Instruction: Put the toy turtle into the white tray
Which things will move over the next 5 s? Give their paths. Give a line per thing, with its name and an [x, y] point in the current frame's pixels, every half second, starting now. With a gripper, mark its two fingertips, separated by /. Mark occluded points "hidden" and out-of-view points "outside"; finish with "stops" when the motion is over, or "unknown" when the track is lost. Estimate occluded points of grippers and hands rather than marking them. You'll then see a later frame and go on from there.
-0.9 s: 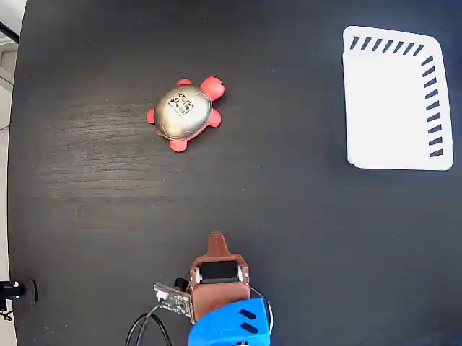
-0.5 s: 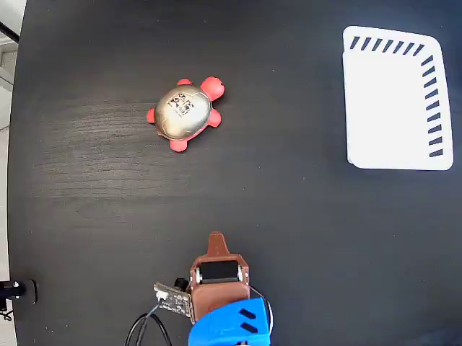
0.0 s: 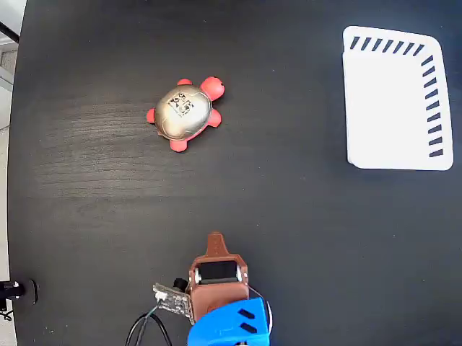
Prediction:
red toy turtle with gold shell: [186, 113] [186, 113] [186, 113] [186, 113] [186, 113] [186, 113] [186, 113] [187, 113] [192, 112] [214, 107] [274, 97]
brown robot gripper: [215, 233]/[216, 237] [214, 219]/[215, 224] [212, 180]/[214, 190] [198, 142]/[204, 166] [175, 110]/[194, 155] [152, 79]/[183, 144] [154, 77]/[185, 138] [167, 76]/[192, 135] [186, 77]/[195, 134] [209, 72]/[217, 130] [270, 72]/[274, 123]

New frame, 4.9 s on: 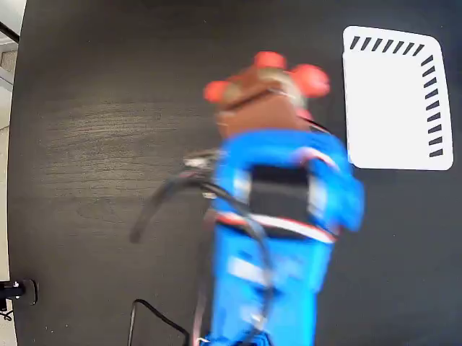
red toy turtle with gold shell: [265, 97] [333, 97] [401, 97] [396, 94] [392, 91] stops
brown robot gripper: [260, 71]/[266, 124] [338, 77]/[330, 120] [416, 84]/[393, 115] [417, 80]/[391, 115] [417, 76]/[388, 114] [416, 81]/[387, 115] [375, 97]/[359, 121] [275, 122]/[273, 139] [215, 159]/[216, 168] [218, 188]/[218, 195] [221, 217]/[220, 222]

